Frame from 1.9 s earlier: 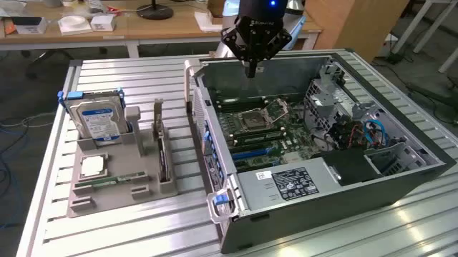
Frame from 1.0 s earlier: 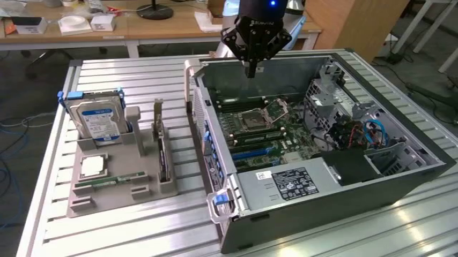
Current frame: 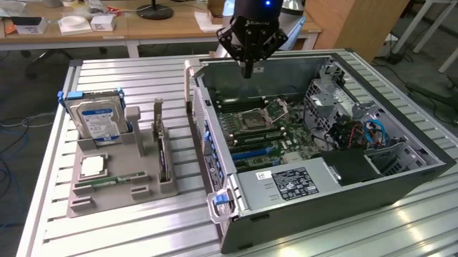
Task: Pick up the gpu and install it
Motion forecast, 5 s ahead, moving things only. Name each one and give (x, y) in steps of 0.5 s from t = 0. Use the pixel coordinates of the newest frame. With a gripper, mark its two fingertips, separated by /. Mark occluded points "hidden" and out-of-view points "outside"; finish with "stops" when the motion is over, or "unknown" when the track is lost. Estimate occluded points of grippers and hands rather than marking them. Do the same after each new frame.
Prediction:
gripper: (246, 76)/(245, 76) (242, 77)/(242, 77) (237, 77)/(237, 77) (232, 78)/(232, 78) (227, 78)/(227, 78) (222, 79)/(222, 79) (216, 79)/(216, 79) (211, 80)/(211, 80) (207, 80)/(207, 80) (203, 80)/(203, 80) (198, 81)/(198, 81)

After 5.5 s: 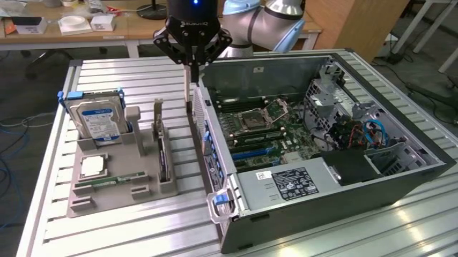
gripper: (194, 81)/(194, 81) (190, 82)/(190, 82) (185, 82)/(185, 82) (179, 83)/(179, 83) (172, 83)/(172, 83) (165, 84)/(165, 84) (156, 85)/(156, 85) (150, 85)/(150, 85) stops

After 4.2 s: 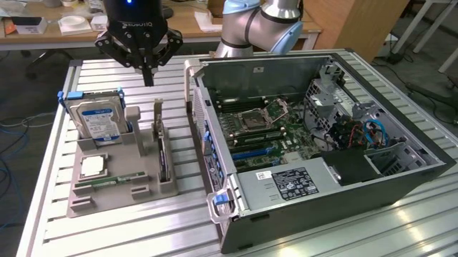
gripper: (150, 85)/(150, 85) (150, 85)/(150, 85) (152, 85)/(147, 86) (157, 85)/(142, 86) (161, 84)/(136, 85) (162, 84)/(134, 87) (162, 89)/(135, 93) (163, 94)/(135, 99) (163, 98)/(136, 102) (164, 102)/(137, 106) (164, 105)/(137, 110)

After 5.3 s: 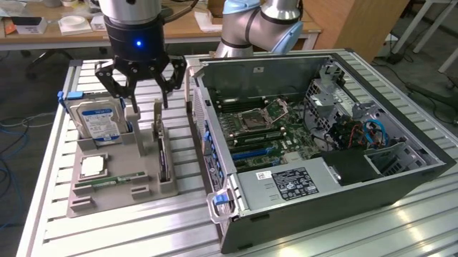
gripper: (164, 107)/(138, 111) (165, 109)/(138, 114) (165, 111)/(139, 116) (165, 113)/(139, 118) (166, 114)/(140, 119) (167, 115)/(141, 119) (168, 115)/(142, 120) (168, 116)/(143, 121) (169, 120)/(143, 124) (169, 122)/(144, 127) (169, 124)/(144, 129)

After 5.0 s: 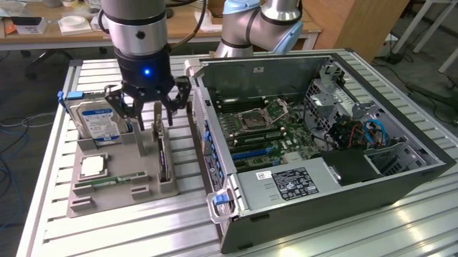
gripper: (169, 124)/(144, 129) (170, 126)/(145, 131) (171, 128)/(146, 132) (171, 131)/(146, 134) (172, 134)/(147, 137) (172, 137)/(148, 140) (172, 140)/(148, 143) (173, 140)/(148, 144) (173, 142)/(149, 145) (173, 144)/(149, 147) (173, 146)/(150, 149)

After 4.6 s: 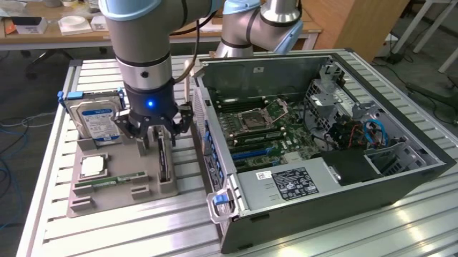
gripper: (173, 145)/(149, 147) (173, 147)/(150, 149) (174, 149)/(150, 151) (173, 150)/(151, 154) (174, 152)/(151, 156) (174, 153)/(151, 156) (173, 153)/(152, 156) (170, 154)/(155, 156) (169, 154)/(157, 156) stops

